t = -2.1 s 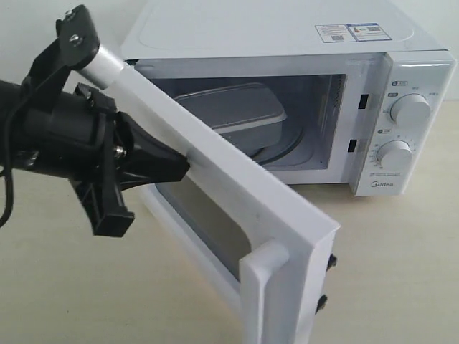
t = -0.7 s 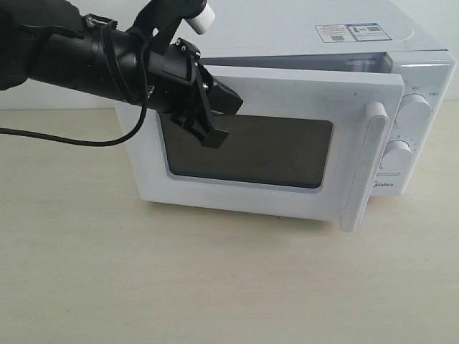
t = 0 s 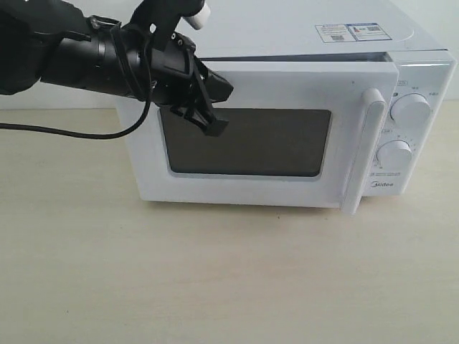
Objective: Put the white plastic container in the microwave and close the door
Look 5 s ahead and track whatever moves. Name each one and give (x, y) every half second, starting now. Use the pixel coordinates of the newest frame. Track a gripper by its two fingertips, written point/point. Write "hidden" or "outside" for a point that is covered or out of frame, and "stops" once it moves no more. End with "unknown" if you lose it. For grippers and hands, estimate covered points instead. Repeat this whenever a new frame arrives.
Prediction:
robot's left gripper: (233, 91)/(235, 93) (237, 92)/(238, 94) (237, 75)/(238, 78) (203, 70)/(204, 73) (179, 50)/(181, 53) (182, 57)/(183, 60) (185, 55)/(186, 57) (184, 64)/(186, 67) stops
robot's right gripper: outside outside outside outside outside (402, 110)/(402, 110) (358, 125)/(358, 125) (300, 139)/(301, 139) (308, 135)/(308, 135) (334, 95)/(334, 95) (328, 92)/(328, 92)

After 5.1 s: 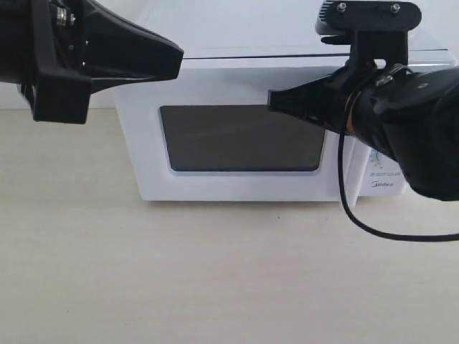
robot's left gripper: (184, 62)/(186, 64) (184, 62)/(186, 64) (193, 116)/(195, 118) (240, 124)/(241, 126) (242, 107)/(244, 108) (237, 96)/(239, 97) outside outside outside outside outside
robot's right gripper: (324, 90)/(324, 90) (327, 87)/(328, 87) (375, 72)/(375, 72) (378, 67)/(378, 68) stops

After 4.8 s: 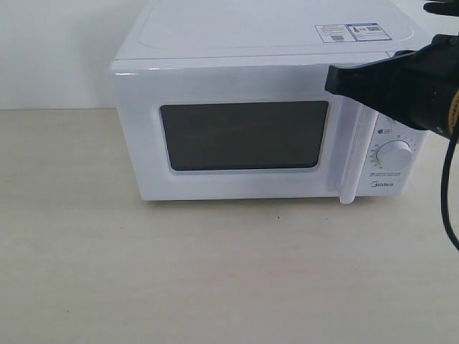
robot's right gripper: (378, 68)/(378, 68) (378, 68)/(378, 68) (380, 63)/(380, 63) outside outside outside outside outside outside outside outside

